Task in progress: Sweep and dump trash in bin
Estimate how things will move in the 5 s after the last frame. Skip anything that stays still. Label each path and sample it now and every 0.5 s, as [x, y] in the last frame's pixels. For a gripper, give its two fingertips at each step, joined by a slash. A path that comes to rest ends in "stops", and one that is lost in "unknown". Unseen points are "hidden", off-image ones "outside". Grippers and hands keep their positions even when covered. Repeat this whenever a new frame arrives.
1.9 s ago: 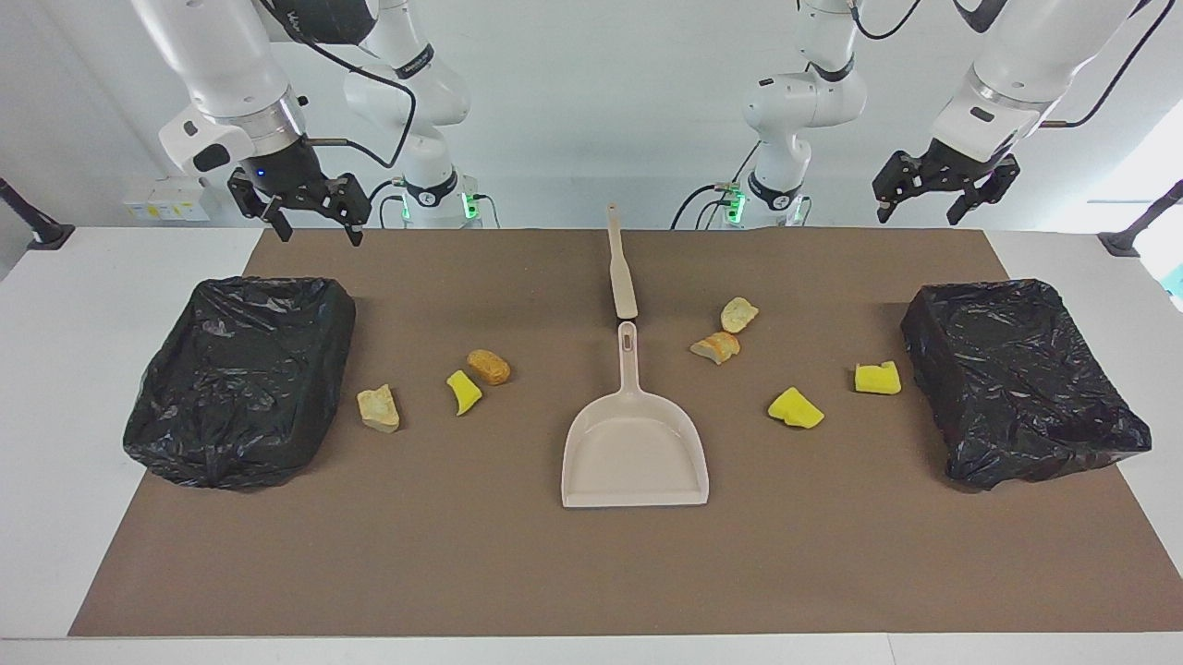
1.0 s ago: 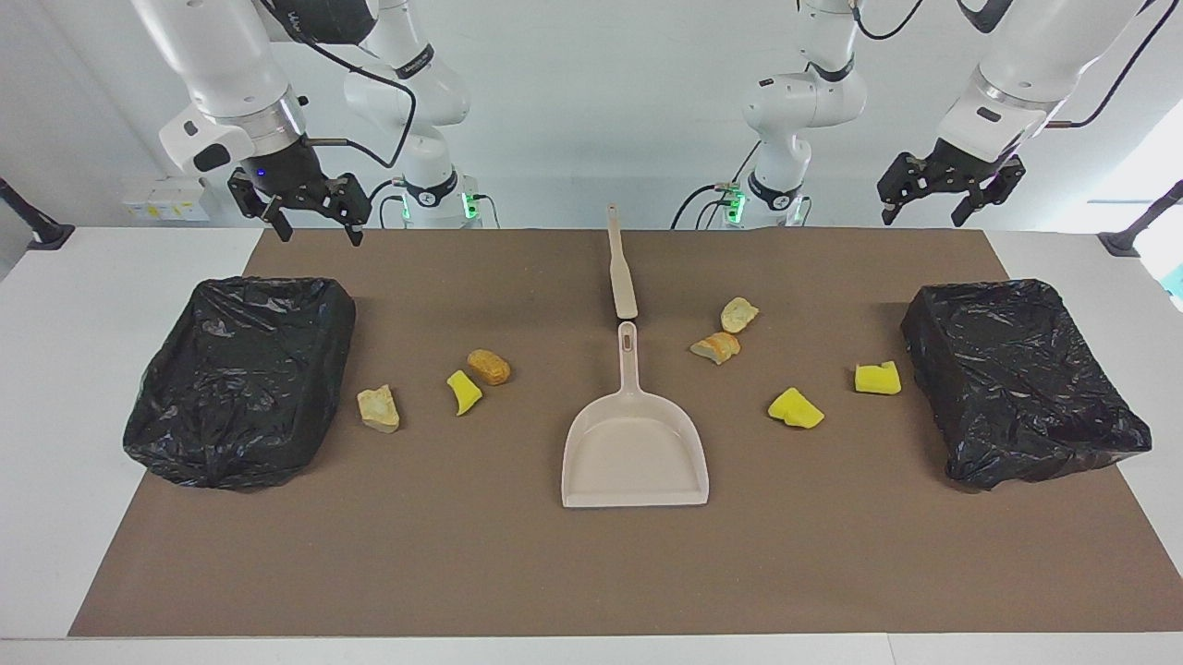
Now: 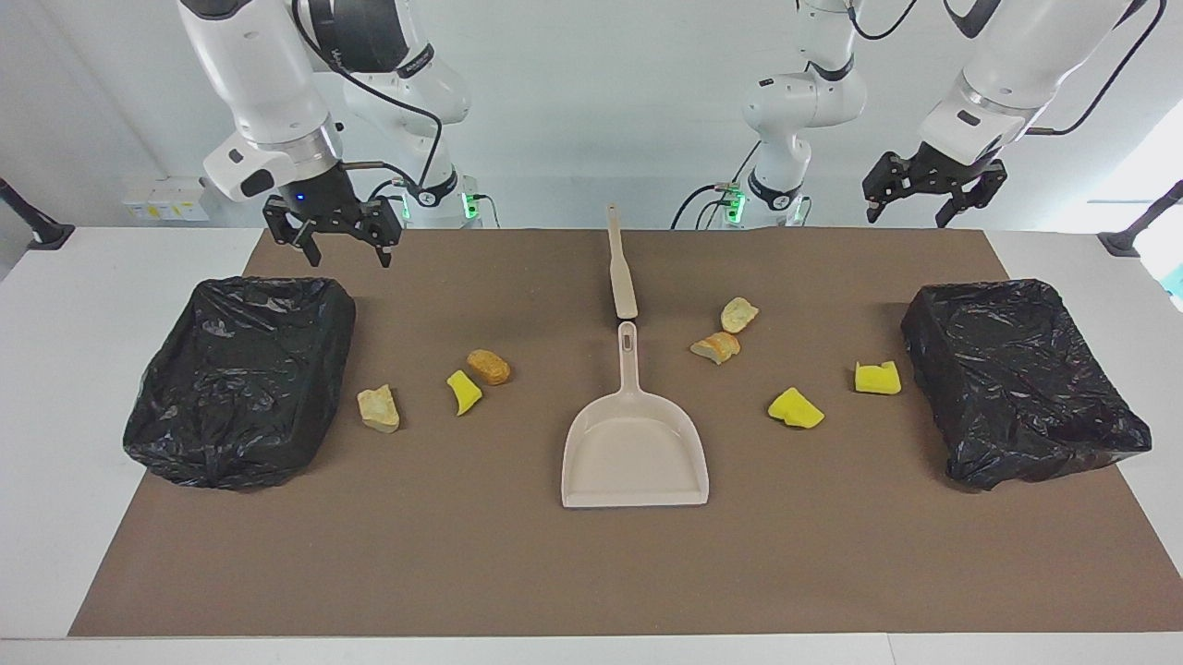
robot's left gripper: [875, 218]/[939, 222] [828, 215]/[889, 217] [740, 227]/[797, 228] [685, 217]/[737, 217] [636, 220]/[682, 221] [609, 227]/[653, 226] [598, 229]/[641, 228] [597, 232]/[638, 229] [602, 233]/[628, 232] stops
robot's right gripper: [320, 262]/[384, 263] [383, 289]/[445, 284] [439, 328]/[497, 318] [515, 346]/[569, 341] [553, 351]/[606, 348] [582, 353]/[633, 351] [601, 351]/[649, 348] [613, 355]/[642, 353] [614, 357]/[638, 355] [612, 360]/[628, 359] [582, 352]/[599, 351]

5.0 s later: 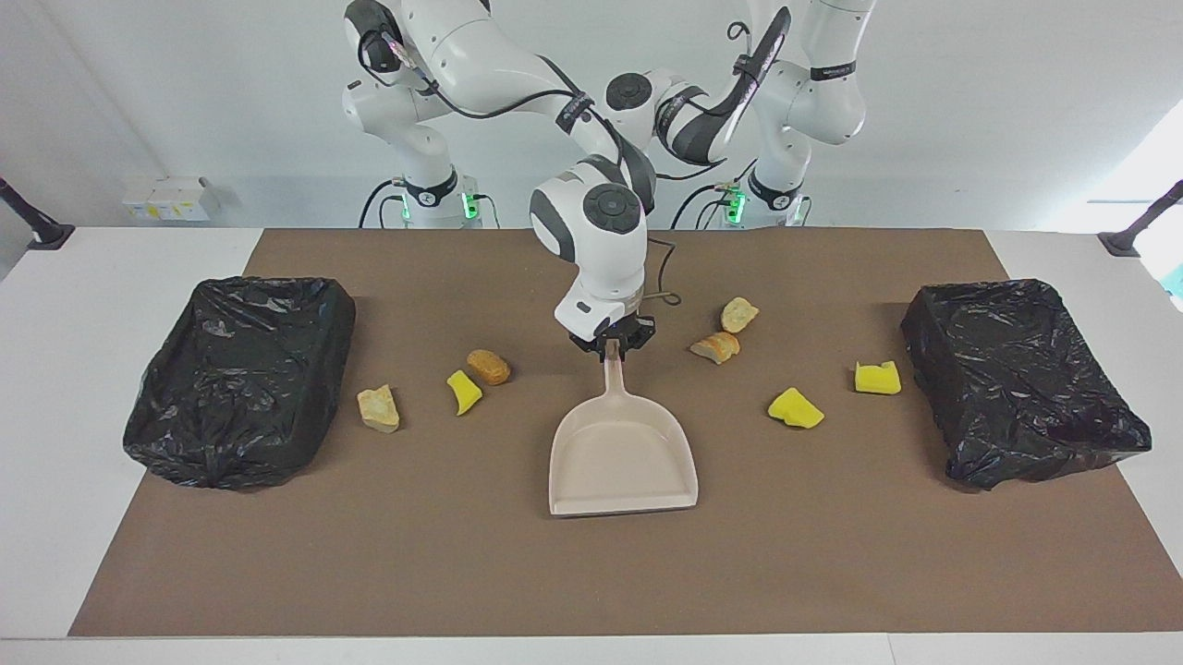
beige dustpan: [621, 443] [577, 423] [580, 420] [573, 362] [574, 340] [578, 335] stops
beige hand brush: hidden [636, 279] [641, 279] [779, 331] [875, 351] [906, 363] [916, 371] [889, 373] [840, 374] [784, 362] [728, 347]
yellow sponge block: [876, 377] [876, 377] [876, 377] [876, 377] [876, 377] [876, 377] [884, 373] [872, 371] [825, 370] [768, 356] [710, 338]
yellow sponge wedge: [795, 408] [795, 408] [795, 408] [795, 408] [795, 408] [795, 408] [795, 408] [795, 408] [791, 407] [746, 389] [695, 370]
golden croissant piece: [715, 347] [715, 347] [715, 347] [715, 347] [715, 347] [715, 347] [715, 347] [715, 347] [715, 347] [712, 346] [683, 340]
robot's left gripper: [610, 234]/[621, 233] [623, 232]/[634, 230] [690, 255]/[703, 253] [766, 281]/[779, 278] [834, 291]/[848, 287] [875, 307]/[889, 304] [884, 317]/[897, 314] [858, 317]/[871, 315] [803, 315]/[817, 314] [751, 300]/[765, 301] [697, 279]/[709, 281]
robot's right gripper: [578, 350]/[596, 349] [528, 332]/[546, 326] [505, 327]/[517, 314] [489, 319]/[497, 305] [494, 314]/[499, 300] [500, 321]/[502, 306] [500, 321]/[502, 307] [502, 323]/[503, 309] stops

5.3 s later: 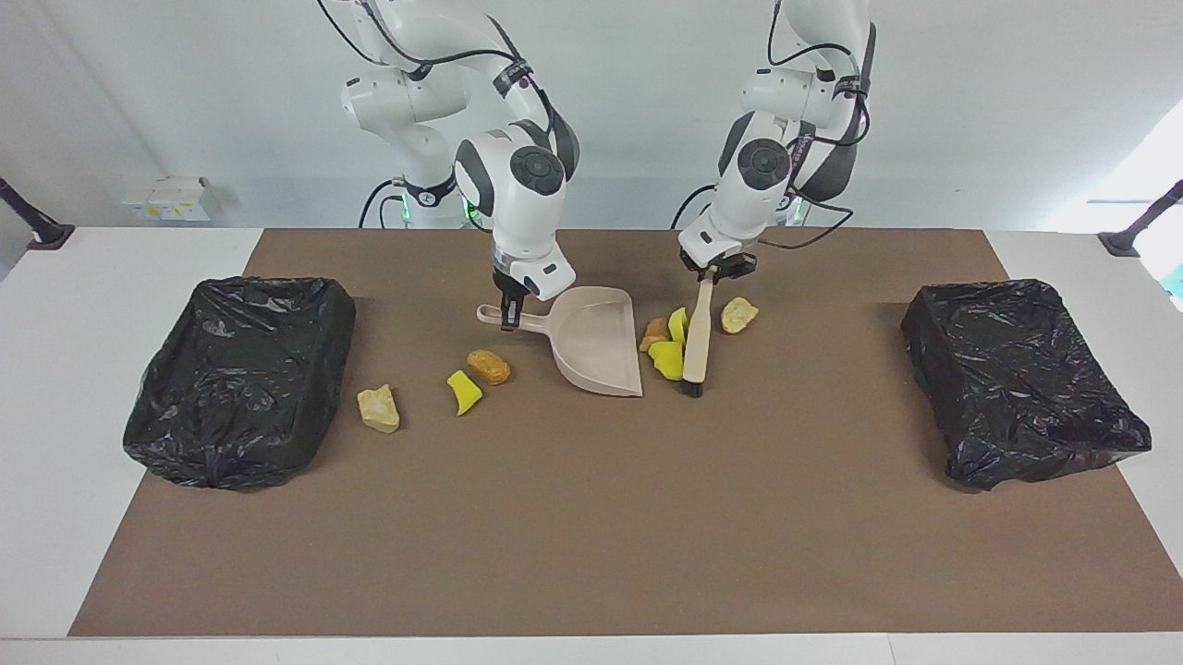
beige hand brush: [699, 336] [649, 319] [660, 314] [707, 309] [754, 296] [761, 283] [738, 304] [669, 319] [614, 316] [620, 310] [630, 300]
yellow sponge block: [680, 327] [622, 316] [607, 315] [608, 314] [608, 314] [608, 314] [608, 314] [608, 314] [586, 314] stops
yellow sponge wedge: [667, 358] [617, 351] [606, 351] [606, 351] [606, 351] [606, 351] [606, 351] [606, 351] [575, 355] [569, 357] [563, 357]
golden croissant piece: [656, 334] [600, 324] [587, 322] [588, 323] [588, 323] [588, 323] [588, 323] [588, 323] [573, 324] stops
pale bread piece: [739, 314] [739, 314] [739, 314] [739, 314] [739, 314] [738, 315] [720, 329] [649, 345] [597, 353] stops
robot's left gripper: [664, 272]/[676, 275] [631, 261]/[644, 263] [642, 255]/[655, 256] [692, 250]/[705, 248] [723, 238]/[735, 234] [731, 230]/[742, 226] [716, 256]/[728, 254] [654, 269]/[666, 270] [605, 265]/[617, 267] [610, 260]/[622, 262] [618, 250]/[630, 250]

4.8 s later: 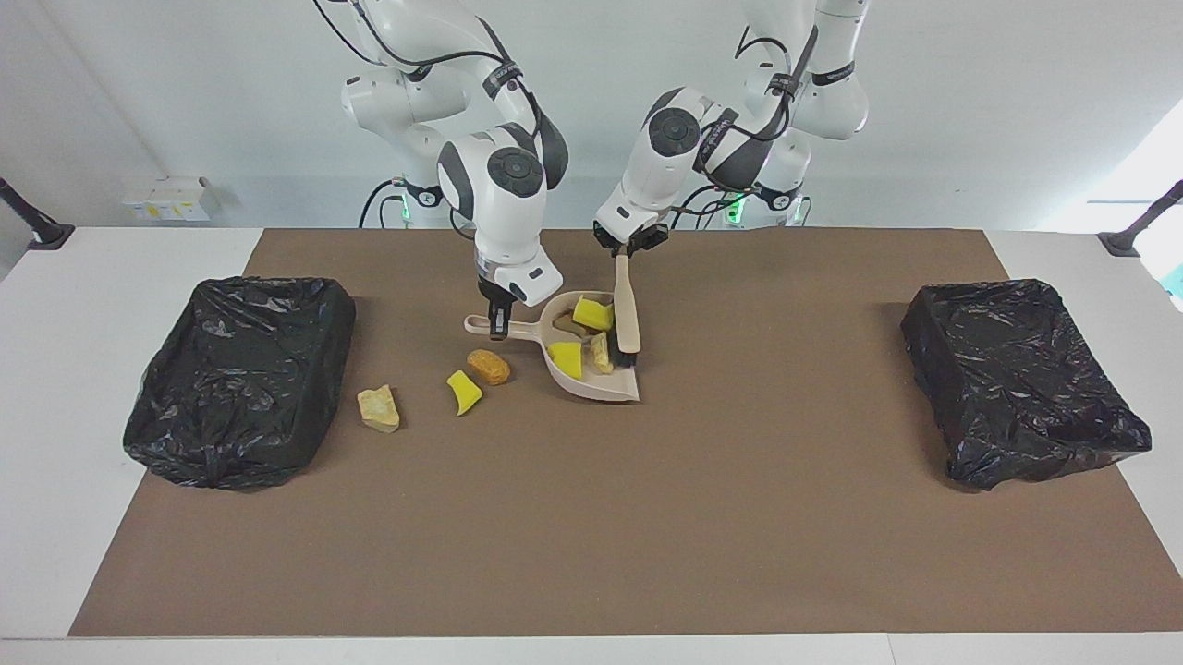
beige dustpan: [580, 342] [575, 338] [554, 333] [489, 330] [408, 329] [322, 320] [230, 319] [194, 313] [165, 323] [154, 311] [145, 297]
beige hand brush: [625, 307] [636, 294] [639, 273] stops
yellow sponge block: [593, 314] [593, 312] [574, 304] [512, 296] [437, 294] [356, 287] [269, 290] [240, 288] [247, 316] [257, 346] [233, 349]
yellow sponge wedge: [566, 358] [560, 357] [541, 353] [477, 350] [394, 350] [305, 341] [210, 336] [184, 331] [166, 341] [182, 336] [180, 325]
golden croissant piece: [571, 325] [566, 321] [547, 317] [484, 310] [409, 307] [327, 298] [237, 297] [207, 290] [216, 306] [276, 314] [296, 308]
pale bread piece: [603, 351] [599, 349] [581, 343] [517, 339] [434, 339] [347, 332] [254, 331] [234, 329] [228, 353] [263, 388] [264, 388]
robot's left gripper: [613, 256]/[626, 256] [615, 244]/[627, 242] [617, 224]/[629, 223] [619, 225]/[631, 223] [620, 227]/[632, 226] [620, 228]/[635, 227] [617, 237]/[658, 236] [637, 279]/[683, 277] [703, 294]/[755, 293] [792, 248]/[852, 250] [822, 200]/[887, 200]
robot's right gripper: [497, 339]/[498, 325] [489, 340]/[490, 325] [472, 338]/[472, 323] [397, 340]/[398, 323] [306, 330]/[309, 313] [202, 311]/[210, 294] [110, 298]/[120, 282] [65, 286]/[73, 269] [32, 266]/[46, 250] [26, 244]/[40, 227] [17, 235]/[31, 218]

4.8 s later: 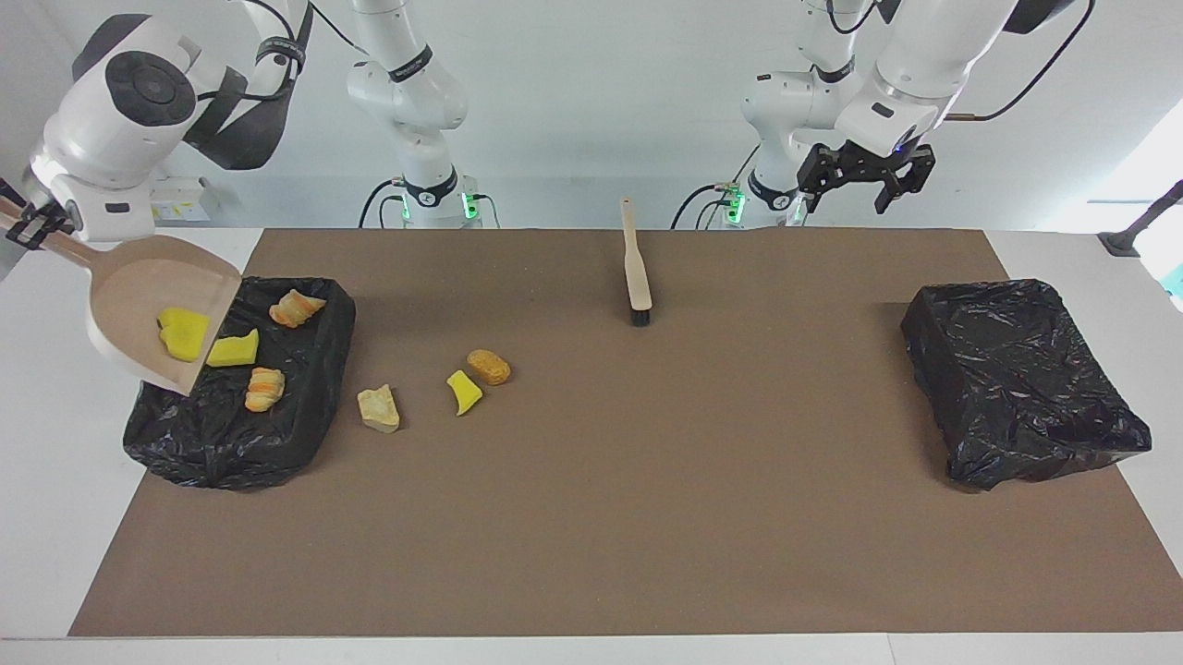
beige dustpan: [150, 305] [137, 283] [139, 284] [151, 288] [217, 309] [276, 343] [353, 361] [438, 377] [532, 406] [602, 442] [634, 454]
yellow sponge wedge: [181, 332] [177, 312] [219, 350] [214, 365] hidden [207, 368] stops
robot's left gripper: [812, 211]/[876, 211] [837, 203]/[902, 202] [854, 206]/[919, 204] [884, 208]/[948, 205] [900, 210]/[965, 210] [904, 211]/[969, 210] [914, 212]/[979, 211] stops
robot's right gripper: [23, 239]/[37, 223] [3, 213]/[18, 196] [5, 215]/[19, 198] [17, 221]/[32, 204] [101, 243]/[117, 229] [197, 258]/[217, 248] [301, 265]/[323, 260] [424, 278]/[444, 276] [536, 313]/[554, 313] [600, 355]/[618, 355] [619, 369]/[644, 367]

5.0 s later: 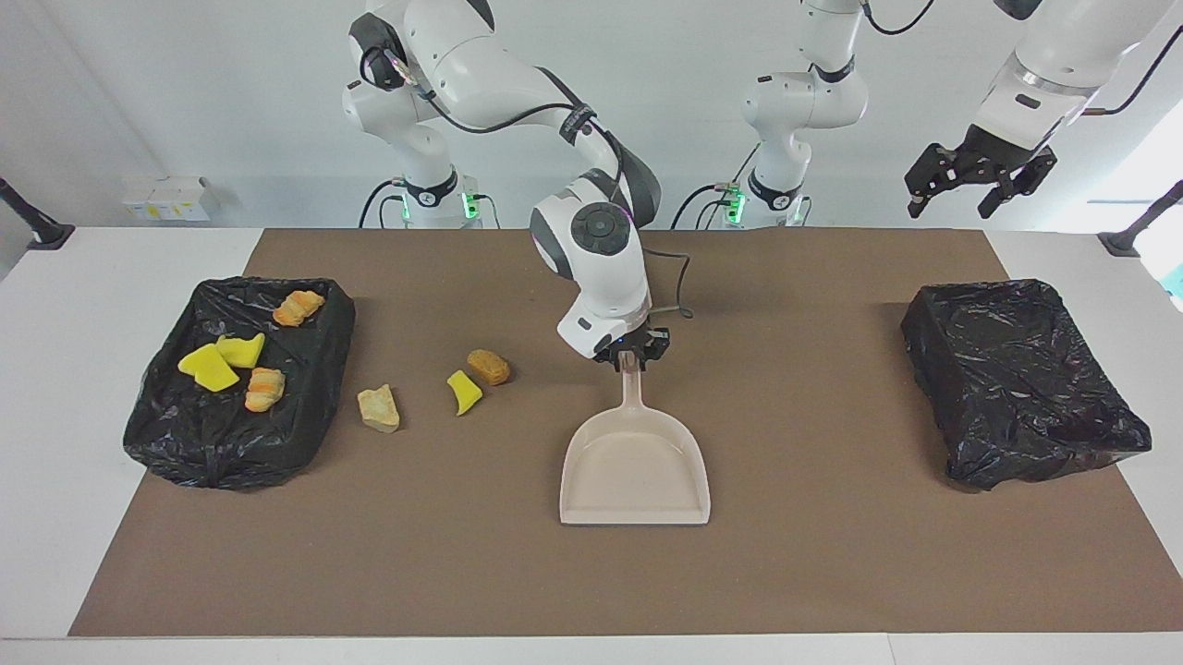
beige hand brush: hidden hidden [636, 270] [636, 270] [636, 270] [636, 270] [636, 270] [636, 270] [632, 270] [600, 270] [566, 279]
robot's left gripper: [917, 213]/[983, 212] [919, 213]/[984, 213] [917, 217]/[984, 217] [864, 232]/[932, 235] [779, 255]/[844, 261] [703, 294]/[764, 303] [634, 328]/[690, 333] [614, 347]/[667, 348] [612, 358]/[664, 359] [613, 375]/[664, 378] [616, 378]/[661, 381]
robot's right gripper: [619, 369]/[642, 368] [606, 348]/[659, 346] [586, 299]/[640, 297] [584, 257]/[632, 253] [600, 235]/[645, 230] [607, 230]/[649, 226] [606, 230]/[646, 227] [619, 236]/[641, 234] [624, 236]/[636, 235] [594, 227]/[606, 228] [569, 229]/[580, 230]

